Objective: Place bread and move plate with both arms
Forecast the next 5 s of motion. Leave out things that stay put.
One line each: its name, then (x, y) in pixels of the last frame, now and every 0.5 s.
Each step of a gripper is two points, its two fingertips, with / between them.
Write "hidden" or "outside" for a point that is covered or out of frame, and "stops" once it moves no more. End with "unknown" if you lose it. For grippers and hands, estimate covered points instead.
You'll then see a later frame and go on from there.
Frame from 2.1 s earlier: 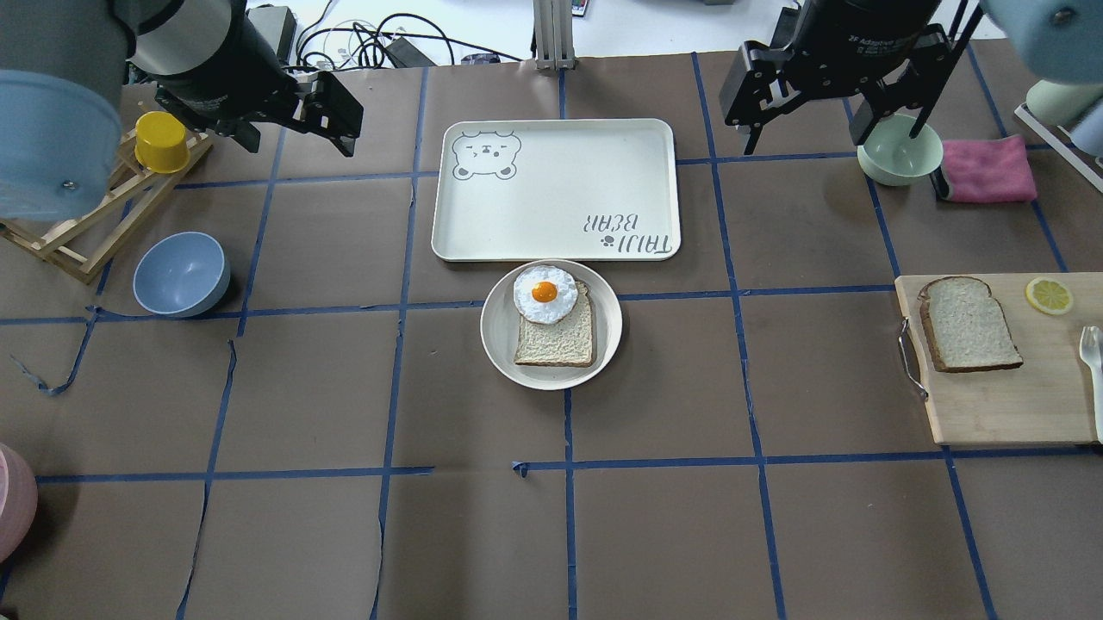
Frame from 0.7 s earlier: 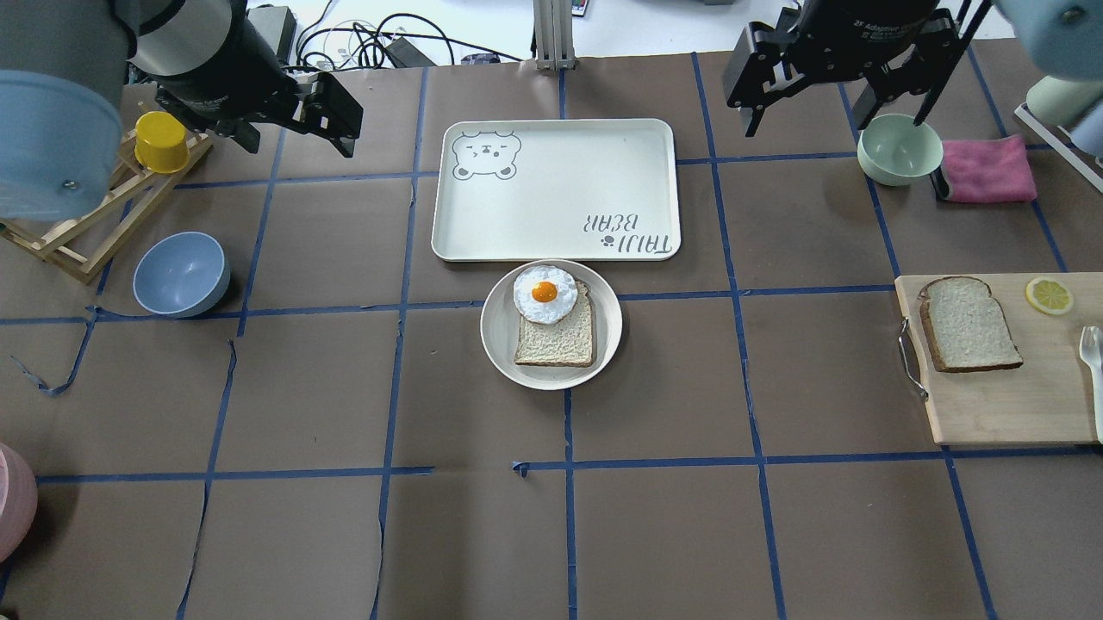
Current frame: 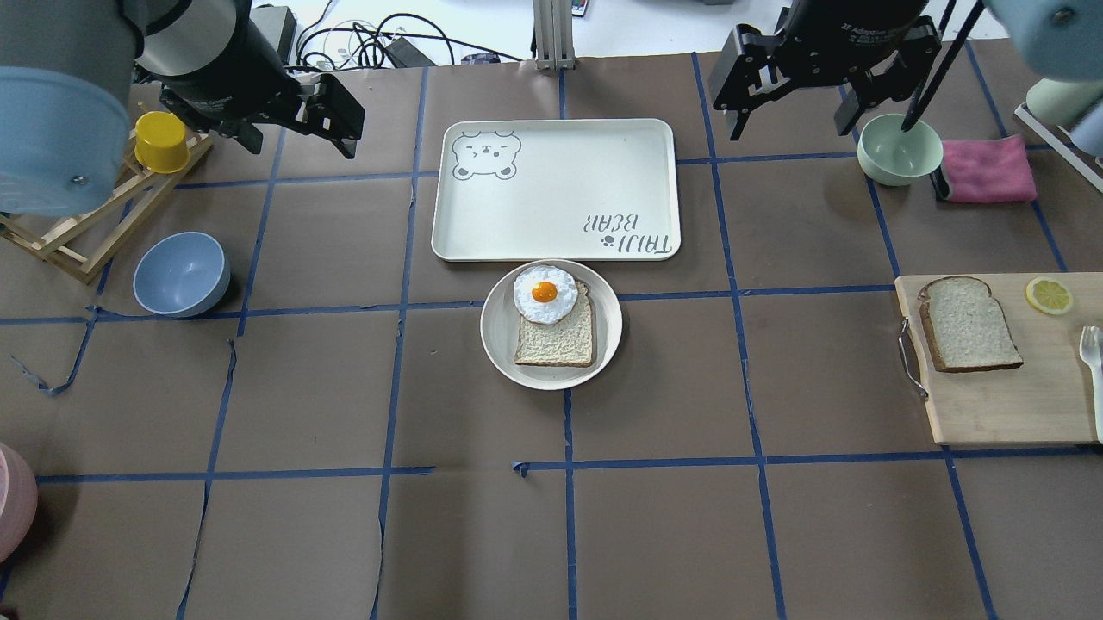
robot's left gripper: (267, 150)/(352, 153) (264, 149)/(349, 152) (256, 147)/(341, 149) (252, 146)/(338, 149) stops
robot's right gripper: (732, 137)/(830, 134) (733, 141)/(831, 136) (734, 139)/(833, 135) (742, 142)/(841, 137) (842, 191)/(941, 185) (919, 259)/(1000, 254) (912, 314)/(979, 307) (918, 331)/(979, 324) (922, 335)/(982, 328) (920, 338)/(980, 332) (929, 342)/(984, 338)

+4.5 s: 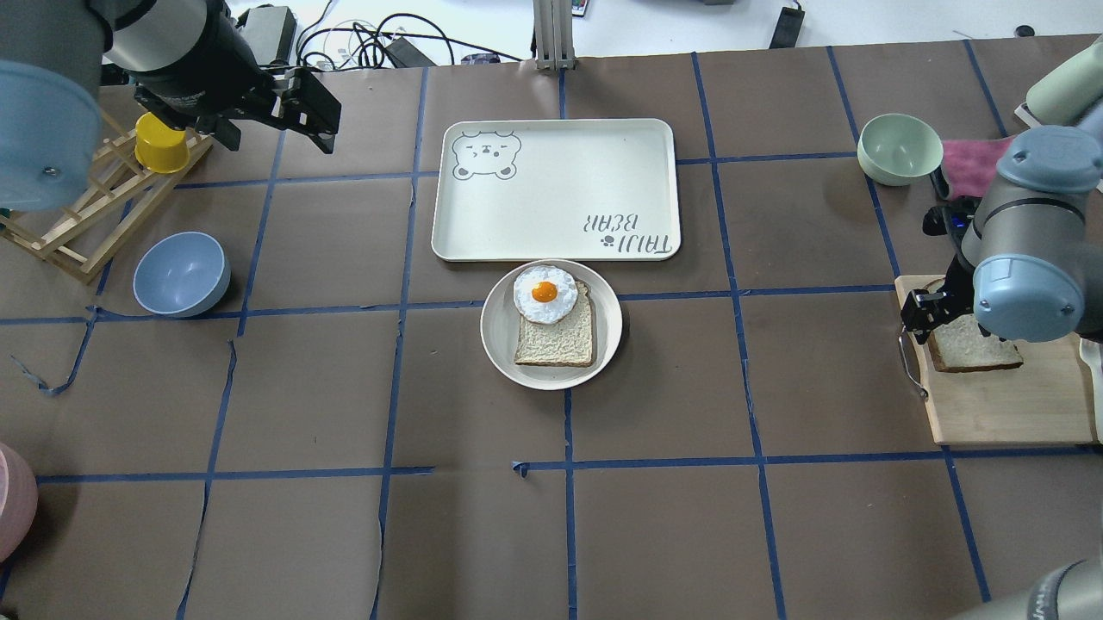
bread slice with dark crust: (969, 324) (974, 325) (979, 324) (978, 310) (977, 295) (893, 291) (754, 294) (614, 298) (589, 302) (585, 309) (581, 316)
robot's left gripper: (244, 145)/(330, 147) (245, 146)/(330, 148) (244, 146)/(330, 148) (245, 146)/(330, 148) (245, 146)/(330, 148) (242, 147)/(328, 149) (240, 155)/(326, 157) (236, 180)/(325, 179) stops
robot's right gripper: (920, 339)/(980, 332) (930, 343)/(984, 338) (948, 341)/(976, 339) (975, 333)/(982, 332) (982, 299)/(991, 298) (888, 250)/(896, 249) (691, 286)/(698, 286) (599, 290)/(606, 290) (592, 294)/(598, 295) (586, 304)/(592, 305) (583, 308)/(589, 309)

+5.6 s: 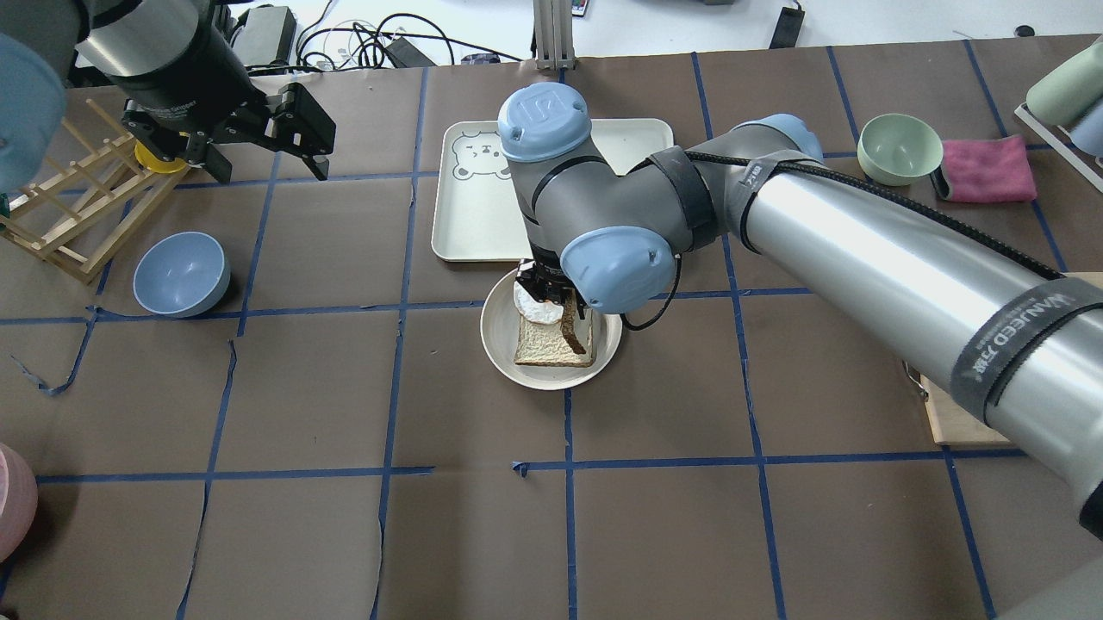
bread slice with dark crust: (576, 319) (576, 319) (571, 318) (563, 315) (550, 312) stops
robot's left gripper: (235, 179)/(324, 175) (235, 178)/(324, 174) (235, 179)/(324, 175) (235, 179)/(323, 175) (235, 179)/(323, 174) (236, 181)/(325, 177) (262, 204)/(344, 200) (329, 269)/(401, 261) (404, 318)/(466, 308) (445, 343)/(501, 335) (455, 344)/(498, 339)
robot's right gripper: (575, 312)/(582, 313) (574, 313)/(580, 314) (560, 306)/(584, 309) (538, 309)/(584, 317) (523, 274)/(580, 289) (587, 204)/(659, 213) (684, 170)/(769, 157) (733, 163)/(831, 144) (751, 163)/(849, 146) (768, 161)/(867, 146) (766, 164)/(865, 150)

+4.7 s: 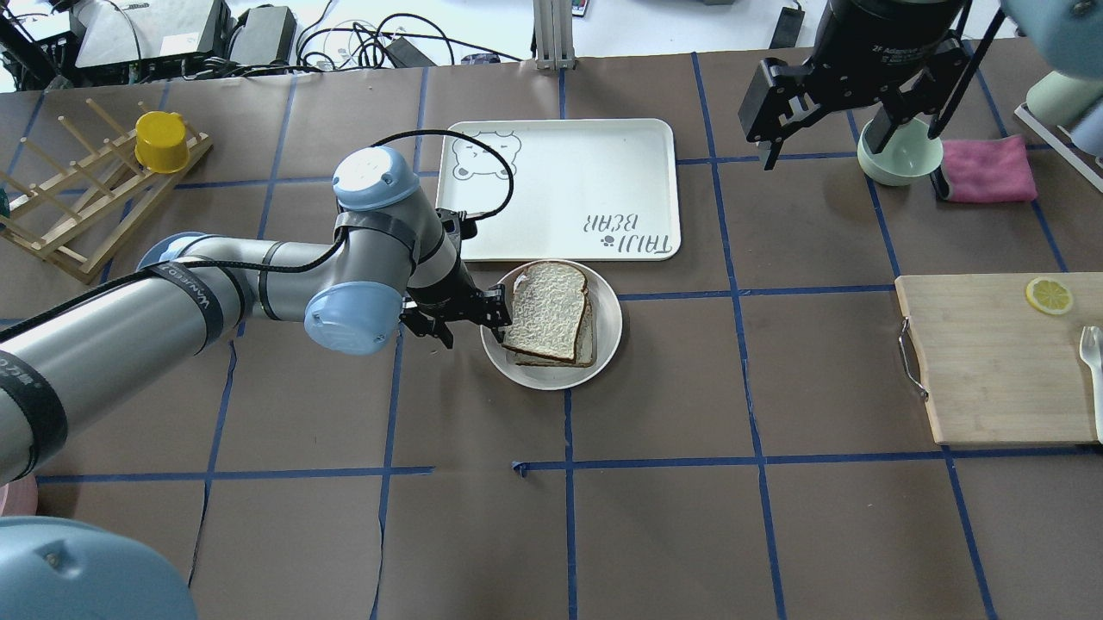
bread slice with dark crust: (545, 312) (543, 313) (535, 320) (529, 294) (533, 247) (538, 203) (540, 180) stops
round white plate: (551, 324) (550, 325) (541, 330) (533, 305) (536, 261) (542, 217) (544, 192) stops
pale bread slice: (555, 325) (553, 327) (542, 334) (536, 309) (540, 264) (545, 221) (546, 196) stops
robot's left gripper: (451, 345)/(500, 338) (458, 344)/(495, 340) (474, 341)/(477, 341) (463, 321)/(466, 320) (472, 259)/(474, 258) (475, 201)/(478, 200) (482, 190)/(485, 189) (485, 203)/(487, 201) (455, 184)/(488, 169) (374, 207)/(444, 187) (305, 226)/(390, 208)

